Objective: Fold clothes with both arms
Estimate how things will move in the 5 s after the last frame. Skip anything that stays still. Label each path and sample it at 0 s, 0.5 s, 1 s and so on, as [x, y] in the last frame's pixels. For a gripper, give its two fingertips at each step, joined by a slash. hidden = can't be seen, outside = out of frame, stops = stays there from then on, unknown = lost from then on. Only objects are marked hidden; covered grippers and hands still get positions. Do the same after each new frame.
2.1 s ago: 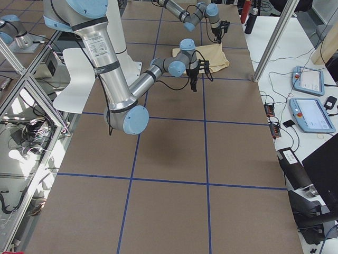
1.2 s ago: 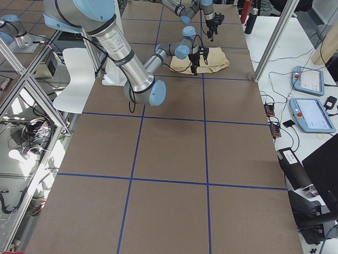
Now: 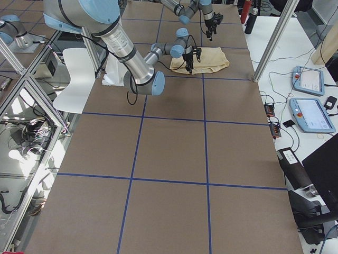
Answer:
pale yellow garment: [199, 60] [199, 60] [198, 62] [193, 68] [189, 74] [187, 76] stops
robot's right gripper: [192, 69]/[191, 73] [192, 71]/[191, 73] [193, 73]/[193, 73] [188, 83]/[188, 83] [174, 86]/[174, 87] [173, 85]/[172, 88] [171, 72]/[168, 80] [164, 75]/[164, 81] [161, 78]/[161, 81] [160, 80]/[160, 80] [160, 83]/[160, 83]

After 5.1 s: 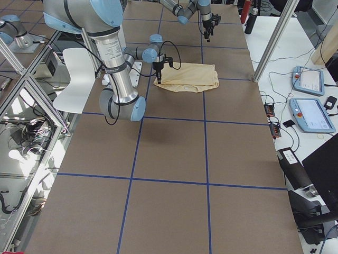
robot's left gripper: [212, 36]/[208, 42] [212, 36]/[208, 42] [210, 36]/[207, 42] [193, 41]/[192, 45] [172, 52]/[171, 55] [163, 59]/[163, 62] [163, 63]/[163, 65] stops
robot's right gripper: [159, 84]/[159, 84] [153, 84]/[152, 88] [163, 77]/[161, 85] [172, 77]/[171, 86] [171, 86]/[170, 96] [171, 87]/[170, 98] [171, 87]/[170, 98] [171, 87]/[170, 98] [173, 85]/[171, 96] [173, 77]/[168, 85] [170, 77]/[165, 85]

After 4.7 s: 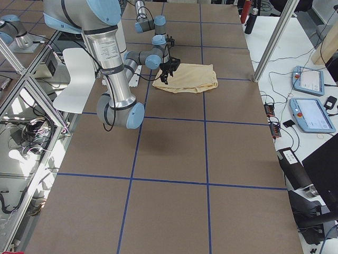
robot's left gripper: [163, 65]/[163, 65] [163, 65]/[163, 65] [163, 65]/[163, 65] [163, 64]/[163, 65] [163, 64]/[163, 65] [163, 64]/[163, 64] [163, 64]/[163, 64] [163, 64]/[163, 64] [161, 61]/[161, 61] [156, 54]/[156, 55] [167, 55]/[167, 55]
robot's right gripper: [171, 76]/[167, 84] [169, 79]/[165, 85] [167, 81]/[164, 87] [166, 84]/[163, 88] [165, 84]/[163, 89] [165, 85]/[163, 90] [165, 86]/[163, 89] [164, 86]/[164, 86] [162, 82]/[162, 82] [157, 76]/[157, 76] [170, 75]/[170, 75]

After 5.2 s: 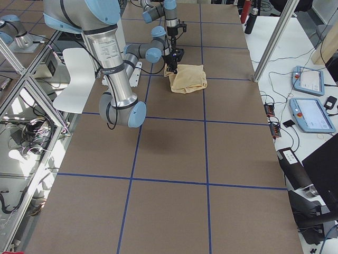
robot's left gripper: [175, 53]/[175, 53] [189, 52]/[189, 52] [199, 58]/[199, 59] [203, 56]/[203, 60] [203, 48]/[201, 53] stops
robot's right gripper: [176, 73]/[176, 73] [188, 72]/[188, 72] [198, 79]/[198, 79] [203, 76]/[201, 80] [195, 67]/[191, 76] [187, 69]/[183, 76] [193, 71]/[192, 75] [202, 76]/[201, 79] [211, 69]/[210, 72] [200, 71]/[199, 75] [195, 76]/[195, 79]

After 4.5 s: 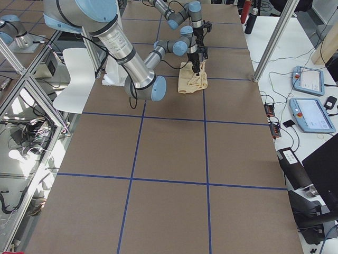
robot's left gripper: [202, 47]/[200, 52] [202, 46]/[199, 51] [201, 46]/[199, 51] [201, 46]/[199, 51] [201, 46]/[199, 51] [201, 46]/[199, 51] [201, 46]/[198, 51] [197, 44]/[194, 48] [201, 34]/[196, 39] [208, 12]/[202, 18] outside/[197, 2]
robot's right gripper: [199, 72]/[198, 76] [195, 76]/[194, 79] [191, 78]/[193, 80] [191, 78]/[193, 80] [198, 80]/[198, 80] [207, 82]/[207, 82] [209, 76]/[212, 79] [206, 70]/[209, 77] [203, 80]/[205, 89] [203, 109]/[210, 120] [188, 148]/[194, 163]

